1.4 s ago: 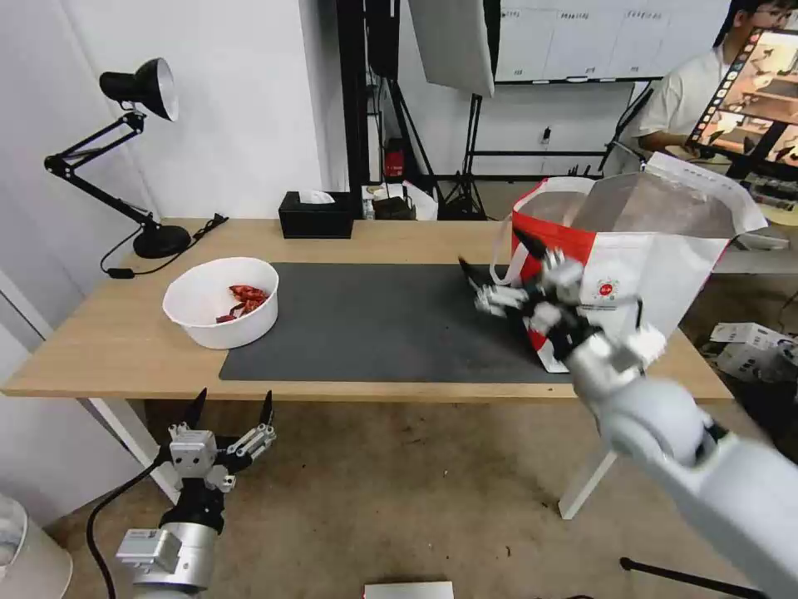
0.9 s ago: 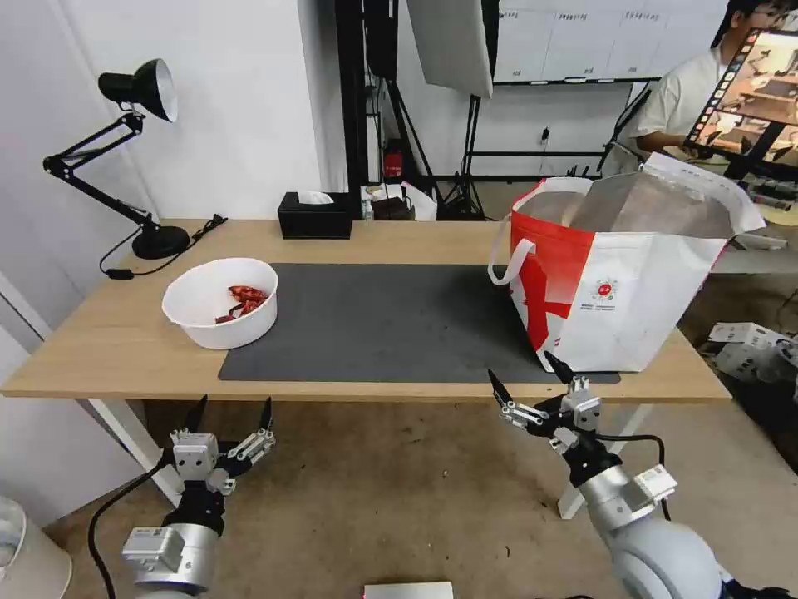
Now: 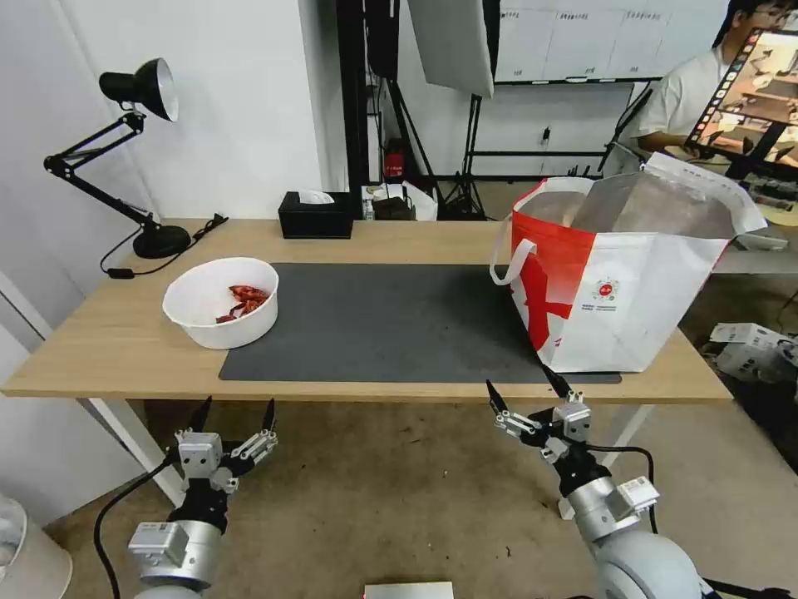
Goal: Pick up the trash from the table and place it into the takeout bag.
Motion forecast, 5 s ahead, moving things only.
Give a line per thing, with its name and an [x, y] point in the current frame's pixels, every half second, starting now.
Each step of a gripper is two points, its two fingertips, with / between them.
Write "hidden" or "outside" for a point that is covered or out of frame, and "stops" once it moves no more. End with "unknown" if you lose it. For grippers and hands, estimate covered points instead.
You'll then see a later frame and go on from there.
white bowl with crayfish shells: [222, 302] [222, 302] [222, 302] [222, 302] [222, 302] [223, 302] [230, 291] [247, 241] [265, 192] [417, 116] [603, 113]
robot's left gripper: [207, 400]/[272, 401] [139, 320]/[206, 314] [116, 297]/[173, 282] [137, 307]/[185, 286] [160, 319]/[201, 299] [174, 315]/[191, 306] [185, 309]/[185, 308] [180, 284]/[180, 284] [202, 177]/[202, 177] [378, 80]/[379, 80] [560, 80]/[560, 80]

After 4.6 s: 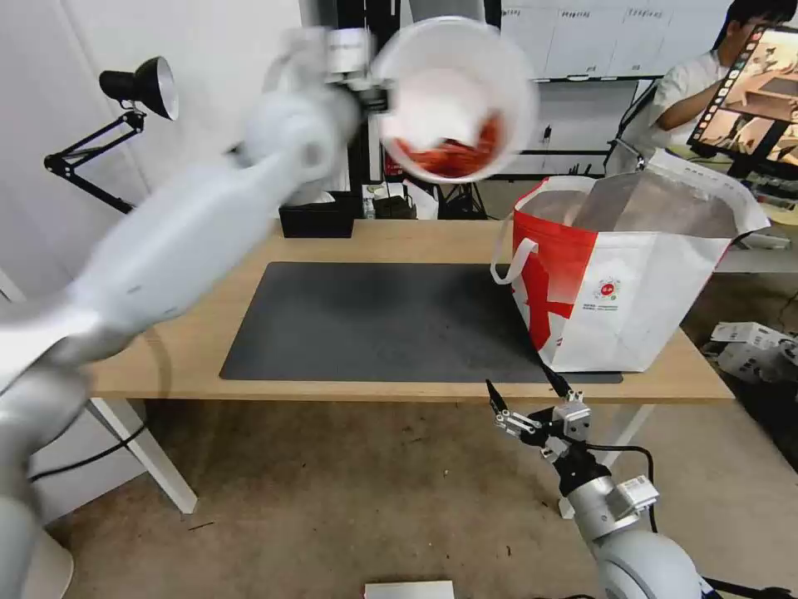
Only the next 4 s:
white bowl with crayfish shells: [454, 100] [640, 116] [627, 178] [605, 241] [588, 269] stops
robot's left gripper: [424, 76]/[425, 76] [570, 89]/[570, 89] [574, 138]/[574, 138] [547, 199]/[558, 202] [551, 188]/[595, 193] [446, 151]/[505, 160] [273, 224]/[330, 231] [191, 300]/[254, 300] [199, 387]/[261, 385]

